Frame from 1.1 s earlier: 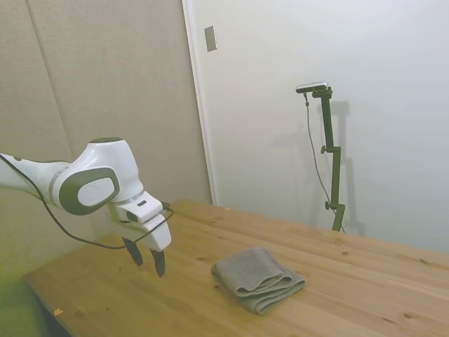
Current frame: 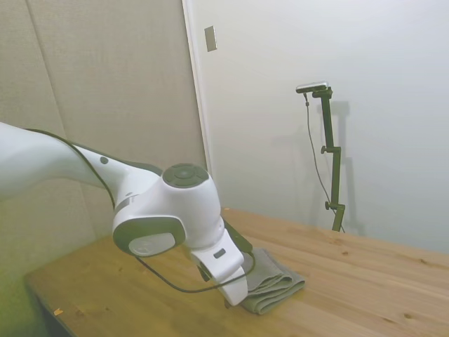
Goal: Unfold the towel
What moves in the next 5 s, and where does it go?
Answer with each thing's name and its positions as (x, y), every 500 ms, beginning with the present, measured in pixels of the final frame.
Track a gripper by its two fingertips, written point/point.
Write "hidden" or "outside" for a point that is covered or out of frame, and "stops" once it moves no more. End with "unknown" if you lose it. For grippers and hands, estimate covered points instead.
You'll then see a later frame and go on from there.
gray towel: (257, 279) (257, 279) (257, 279) (257, 279) (257, 279) (257, 279) (257, 279) (257, 278) (255, 275) (253, 270) (251, 266)
gripper: (229, 304)/(209, 280) (251, 304)/(229, 278) (248, 299)/(225, 274) (249, 303)/(227, 278) (252, 302)/(229, 277) (251, 303)/(229, 279) (243, 295)/(239, 290) (246, 278)/(246, 278) (238, 245)/(238, 245) (229, 233)/(229, 233) (223, 224)/(223, 224)

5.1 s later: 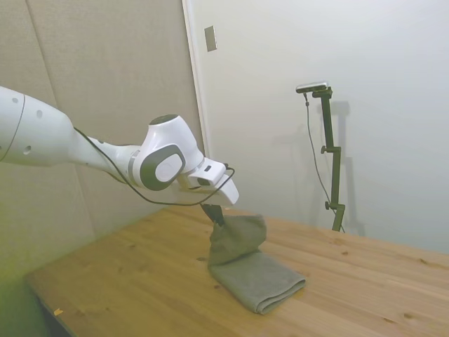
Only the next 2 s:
gripper: (221, 222)/(221, 222) (204, 229)/(203, 229) (204, 230)/(200, 230) (206, 230)/(194, 230) (192, 227)/(174, 226)

